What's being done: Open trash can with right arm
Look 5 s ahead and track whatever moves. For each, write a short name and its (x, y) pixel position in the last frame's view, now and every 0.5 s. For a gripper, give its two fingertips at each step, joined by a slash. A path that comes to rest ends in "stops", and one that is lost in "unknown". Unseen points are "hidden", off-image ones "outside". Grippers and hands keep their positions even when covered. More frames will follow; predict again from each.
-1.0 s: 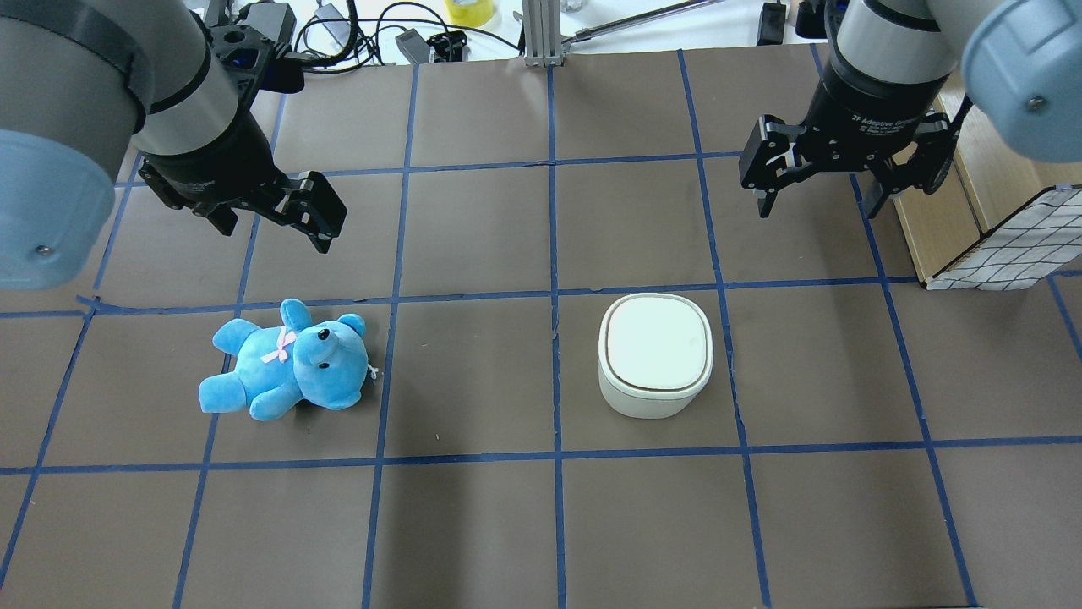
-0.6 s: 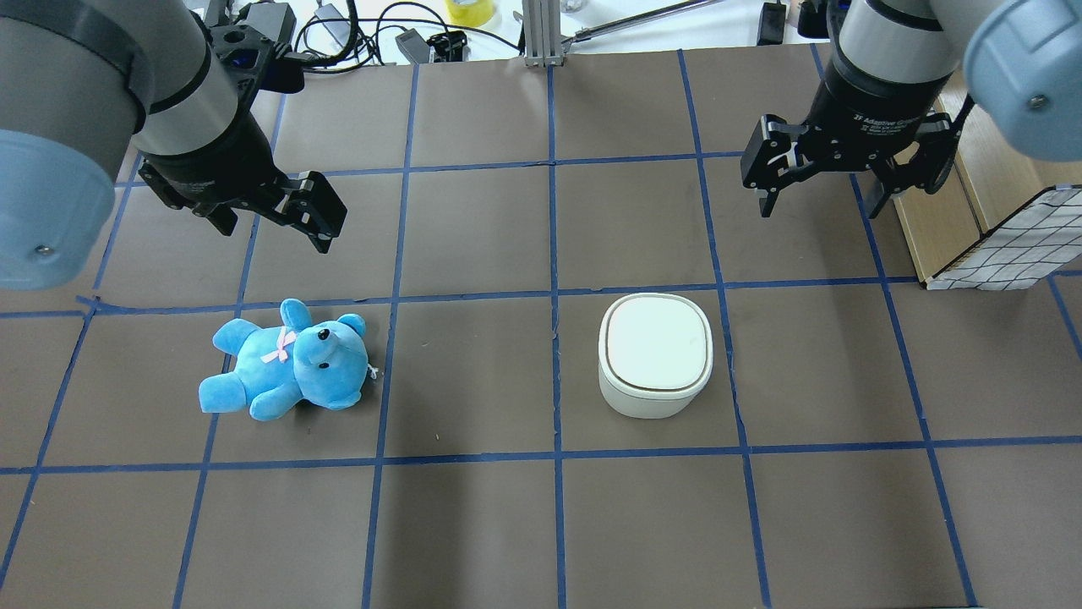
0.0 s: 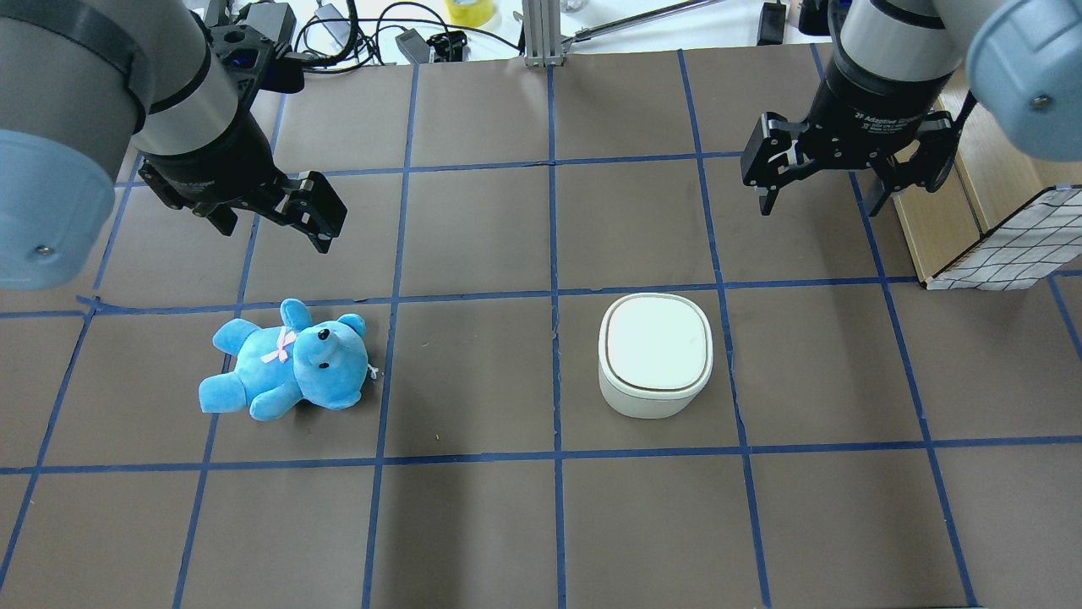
robot's right gripper: (769, 209)/(866, 210) (768, 210)/(866, 212) (761, 215)/(857, 218) (748, 223)/(837, 230) (754, 260)/(777, 262) (737, 296)/(737, 296) (708, 325)/(708, 325) (701, 334)/(701, 334) (700, 340)/(701, 340) (700, 341)/(701, 341) (696, 324)/(697, 325)

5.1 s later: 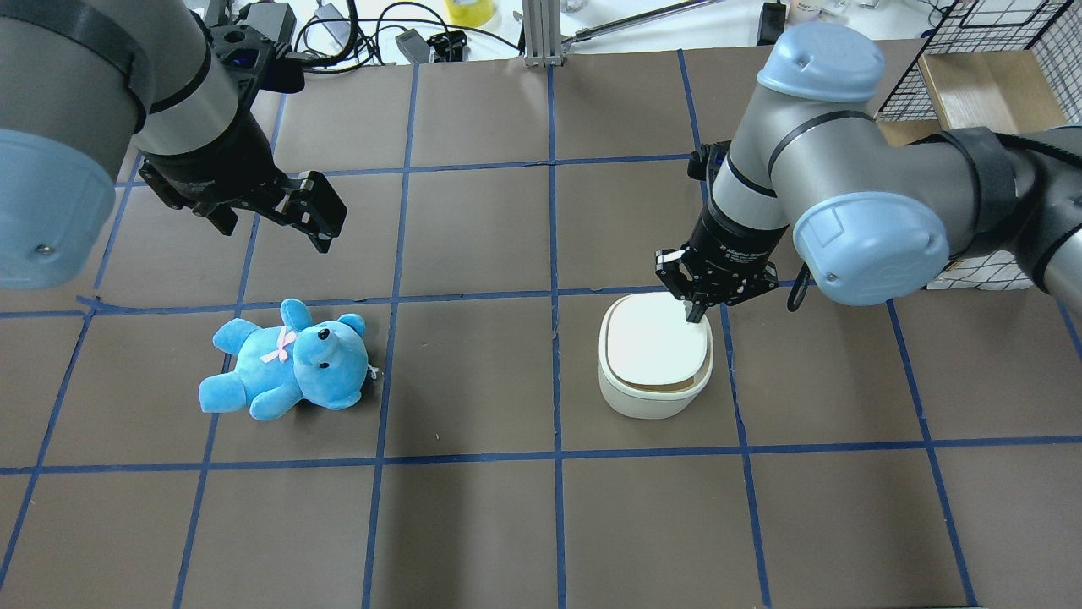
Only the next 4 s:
robot's right gripper: (694, 318)/(695, 319) (690, 250)/(738, 254) (713, 230)/(803, 234) (737, 239)/(832, 243) stops

